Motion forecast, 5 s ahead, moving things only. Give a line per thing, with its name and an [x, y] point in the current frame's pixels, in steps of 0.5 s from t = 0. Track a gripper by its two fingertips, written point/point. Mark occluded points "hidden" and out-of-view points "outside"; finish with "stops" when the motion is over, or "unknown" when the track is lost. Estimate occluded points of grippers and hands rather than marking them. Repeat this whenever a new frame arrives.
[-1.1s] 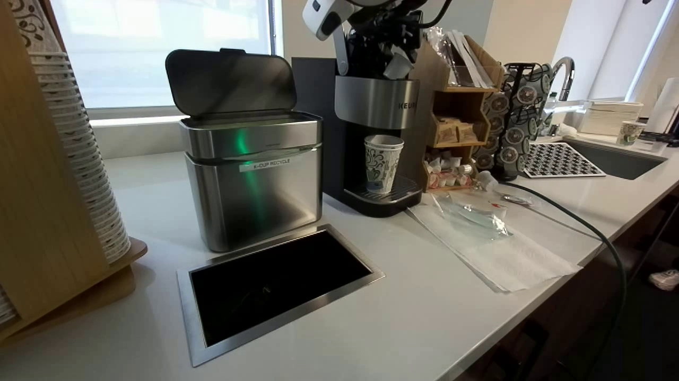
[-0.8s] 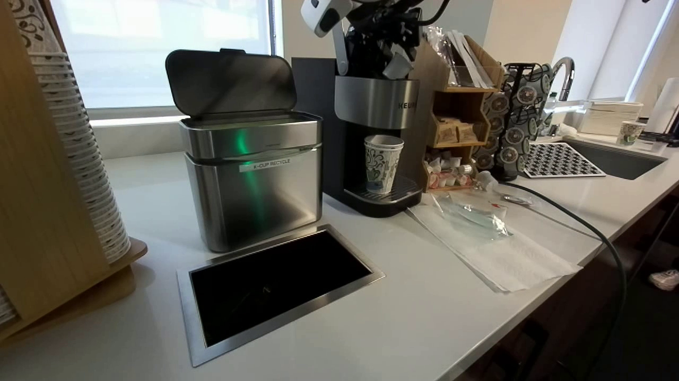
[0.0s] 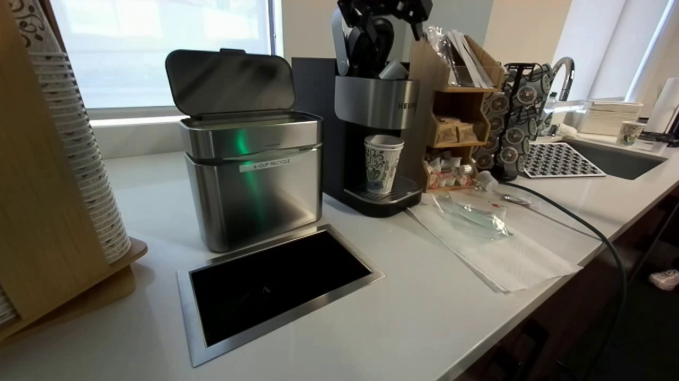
gripper: [376, 36]/[419, 33] [377, 20]/[421, 21] [378, 22]/[424, 25] [374, 20]/[420, 24] [359, 19]/[393, 28] [372, 25]/[382, 28] [389, 21]/[389, 22] [395, 31]/[396, 31] [398, 50]/[398, 50] [406, 49]/[407, 49] [406, 52]/[406, 52]

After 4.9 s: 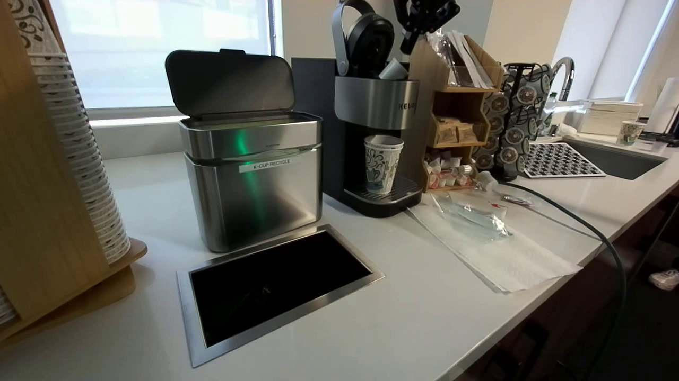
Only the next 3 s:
gripper: [406, 52]/[406, 52] [400, 56]/[400, 56] [401, 56]/[402, 56] [391, 60]/[391, 60] [381, 64]/[381, 64] [380, 62]/[380, 63] [383, 33]/[401, 36]

